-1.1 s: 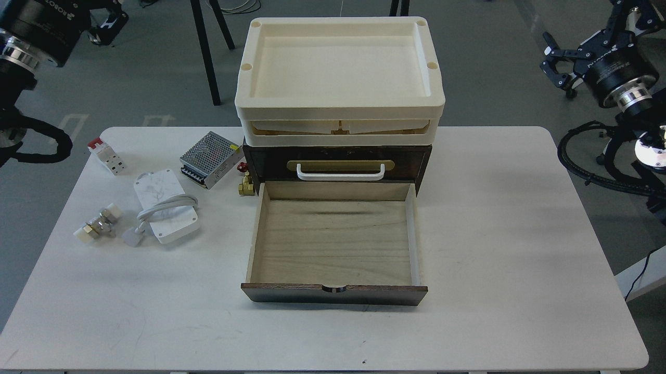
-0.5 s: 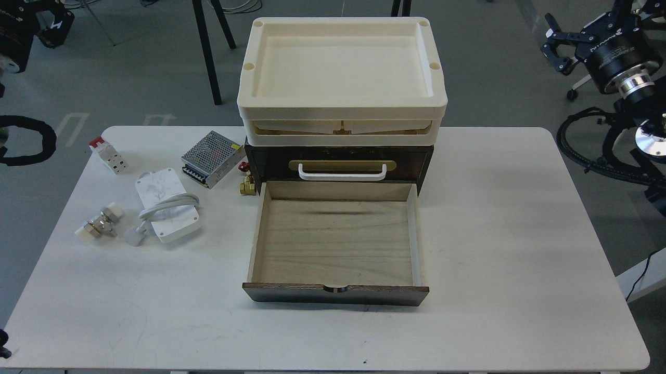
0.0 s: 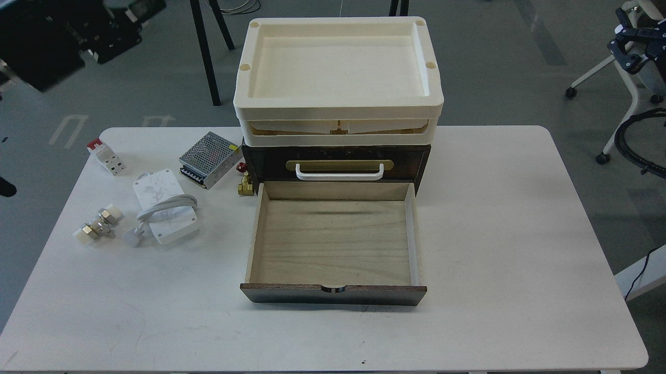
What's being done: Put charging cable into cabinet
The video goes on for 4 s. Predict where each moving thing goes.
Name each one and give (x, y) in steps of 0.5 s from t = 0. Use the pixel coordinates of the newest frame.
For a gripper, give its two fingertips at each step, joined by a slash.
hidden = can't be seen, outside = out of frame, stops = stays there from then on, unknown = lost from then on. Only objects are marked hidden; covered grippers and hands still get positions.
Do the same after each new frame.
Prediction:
white power strip with coiled cable: (165, 208) (165, 208) (165, 208) (170, 208) (202, 207) (235, 207) (319, 222) (306, 219) (323, 243)
robot's left gripper: outside/(157, 35) (130, 202)/(97, 181) (156, 225)/(135, 209) (145, 224)/(145, 224) (136, 207)/(136, 207) (203, 212)/(203, 212) (292, 227)/(292, 227) (288, 230)/(269, 221) (255, 173)/(235, 179)
robot's right gripper: outside/(622, 12) outside/(616, 32) outside/(617, 38) outside/(616, 44) outside/(617, 46) outside/(624, 49) stops

